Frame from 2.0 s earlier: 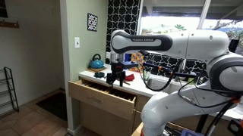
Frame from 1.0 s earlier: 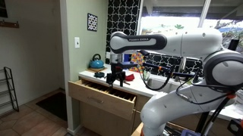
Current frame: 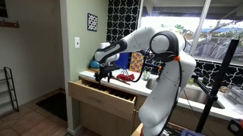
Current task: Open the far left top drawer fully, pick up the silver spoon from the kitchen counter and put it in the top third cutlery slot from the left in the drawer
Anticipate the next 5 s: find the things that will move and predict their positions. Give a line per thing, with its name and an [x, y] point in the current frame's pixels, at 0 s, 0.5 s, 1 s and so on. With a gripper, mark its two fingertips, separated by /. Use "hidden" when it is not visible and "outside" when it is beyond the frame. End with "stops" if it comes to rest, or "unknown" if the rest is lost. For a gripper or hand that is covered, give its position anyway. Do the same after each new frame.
gripper: [108, 82]/[100, 85] [108, 83]/[100, 86] [107, 84]/[100, 87] [105, 87]/[99, 90] [104, 89]/[99, 93] [102, 90]/[98, 95] [100, 92]/[96, 96] [97, 93]/[93, 97] [102, 91]/[97, 95] [102, 93]/[97, 97] [100, 94]/[95, 98]

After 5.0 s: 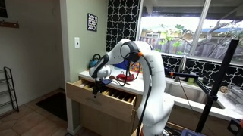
wooden cutlery drawer: [102, 99] [100, 101] [97, 103] stops
gripper: [100, 94]/[95, 98] [96, 97]/[91, 101] [92, 100]/[88, 103] [92, 100]/[87, 103] [99, 90]/[95, 93] [101, 89]/[96, 92] [112, 80]/[107, 84] [113, 78]/[108, 82] [120, 75]/[115, 78] [124, 77]/[119, 80] [125, 77]/[120, 79]

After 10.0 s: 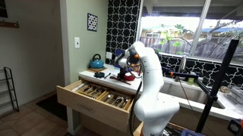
silver spoon: [120, 78] [120, 77] [120, 75] [116, 72] [110, 72] [104, 73] [98, 76] [92, 79] [87, 84] [88, 89] [89, 91]
gripper: [121, 79]/[119, 80] [120, 78]/[120, 79] [120, 75]/[120, 75] [116, 72]/[116, 72] [109, 72]/[109, 72] [104, 74]/[104, 74] [103, 74]/[103, 74] [90, 78]/[90, 78] [87, 85]/[88, 86] [88, 90]/[89, 90] [89, 91]/[90, 91]

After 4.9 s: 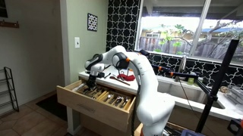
silver spoon: [89, 91] [90, 91] [92, 91] [93, 91] [94, 91] [94, 91] [95, 92] stops
gripper: [89, 91]/[90, 91] [90, 91]/[91, 92] [92, 91]/[92, 91] [94, 90]/[94, 91] [95, 90]/[95, 90] [95, 90]/[96, 90] [96, 90]/[96, 90] [96, 90]/[96, 90] [95, 90]/[96, 91] [91, 87]/[95, 90] [89, 85]/[92, 89]

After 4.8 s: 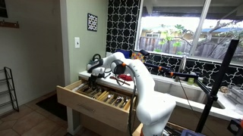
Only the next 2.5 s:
gripper: [89, 86]/[93, 89] [89, 85]/[91, 88] [91, 87]/[91, 89] [97, 88]/[95, 91] [102, 84]/[99, 86] [105, 79]/[101, 82]

